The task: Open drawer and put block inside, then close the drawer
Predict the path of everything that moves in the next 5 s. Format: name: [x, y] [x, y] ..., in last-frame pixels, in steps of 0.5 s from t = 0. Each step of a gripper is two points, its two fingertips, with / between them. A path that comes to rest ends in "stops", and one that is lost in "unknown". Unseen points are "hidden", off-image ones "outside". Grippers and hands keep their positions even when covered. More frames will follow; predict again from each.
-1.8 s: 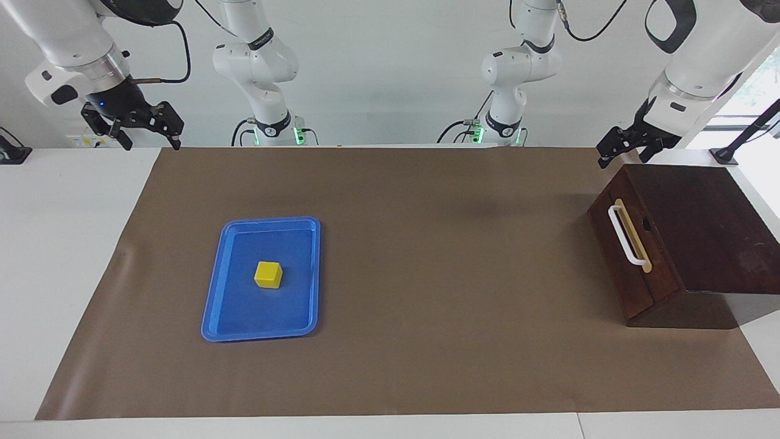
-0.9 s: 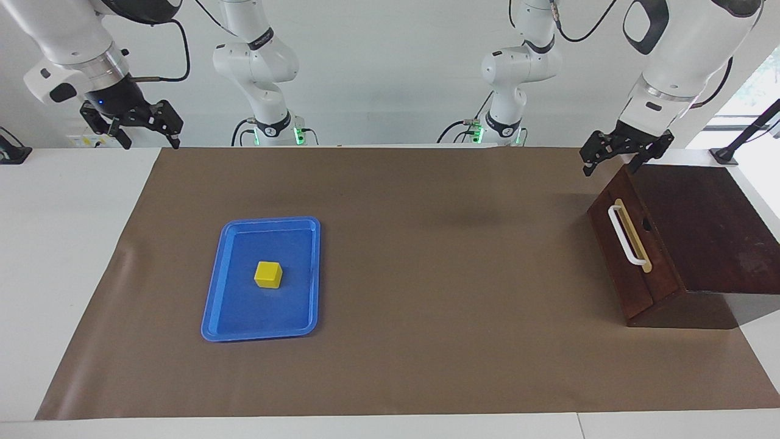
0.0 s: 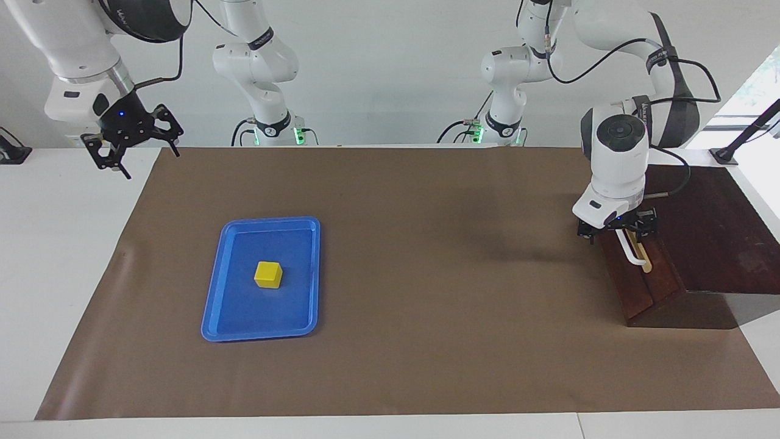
wooden drawer with white handle: [668, 239] [668, 239] [655, 239] [627, 239] [617, 239] stops
robot's left gripper: [594, 241]/[637, 238] [596, 251]/[637, 250] [581, 257]/[621, 253] [544, 259]/[582, 253] [532, 256]/[570, 250] [533, 251]/[570, 243] [527, 246]/[551, 224] [531, 250]/[526, 218] [513, 244]/[500, 212] [511, 238]/[495, 206] [493, 230]/[480, 198]
robot's right gripper: [129, 174]/[174, 155] [149, 195]/[183, 168] [184, 234]/[204, 202] [225, 268]/[240, 236] [243, 280]/[253, 249] [251, 283]/[259, 252] [252, 284]/[258, 253] [254, 287]/[260, 256] [256, 285]/[261, 255] stops

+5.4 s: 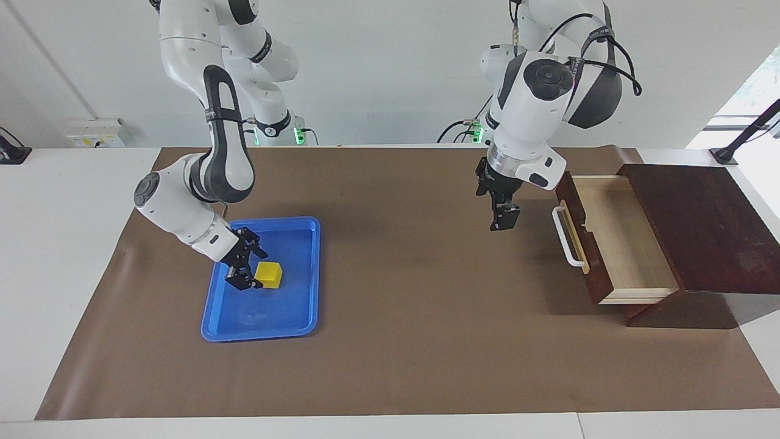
yellow block: [268, 274] [271, 272] [273, 265] [283, 245] [333, 233] [363, 227] [377, 223] stops
robot's left gripper: [496, 229]/[482, 197] [493, 227]/[478, 195] [492, 227]/[476, 195] [492, 228]/[475, 198] [458, 228]/[445, 197] [429, 243]/[420, 210] [409, 248]/[402, 216] [399, 246]/[395, 215] [392, 244]/[389, 212] [385, 240]/[385, 213] [385, 239]/[385, 220]
robot's right gripper: [261, 286]/[265, 258] [263, 282]/[266, 265] [265, 277]/[267, 259] [273, 257]/[276, 238] [324, 244]/[327, 224] [356, 238]/[359, 219] [370, 233]/[371, 214] stops

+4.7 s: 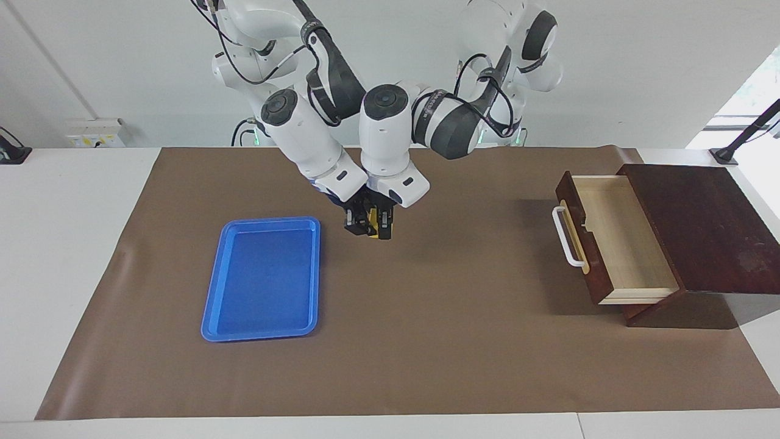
yellow block: [378, 222] [382, 221] [415, 222] [528, 214] [619, 201] [618, 211] [605, 222] [603, 224] [604, 225] [611, 226] [622, 226]
robot's left gripper: [385, 239]/[385, 220] [386, 238]/[385, 220] [417, 236]/[414, 218] [532, 230]/[523, 209] [636, 212]/[624, 193] [627, 224]/[616, 206] [612, 236]/[602, 219] [618, 239]/[602, 212] [578, 233]/[563, 202] [577, 244]/[564, 214] [597, 243]/[584, 213]
robot's right gripper: [373, 234]/[375, 215] [373, 235]/[375, 213] [377, 235]/[380, 204] [376, 235]/[379, 204] [343, 250]/[354, 217] [279, 265]/[299, 232] [225, 268]/[252, 236] [185, 242]/[222, 216] [176, 208]/[216, 199] [146, 165]/[189, 165] [145, 154]/[188, 158]

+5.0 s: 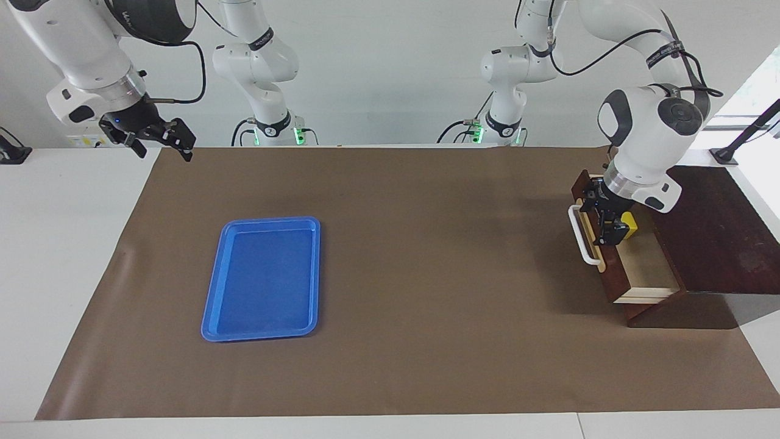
wooden drawer with white handle: [630, 239] [661, 239] [667, 239] stops
robot's left gripper: [600, 243]/[586, 213] [638, 240]/[623, 210] [644, 239]/[630, 209] [649, 216]/[646, 187] [594, 192]/[620, 173] [585, 179]/[620, 171] [576, 179]/[615, 174] [573, 176]/[612, 171] [578, 175]/[618, 172] [584, 176]/[623, 175] [585, 178]/[625, 177]

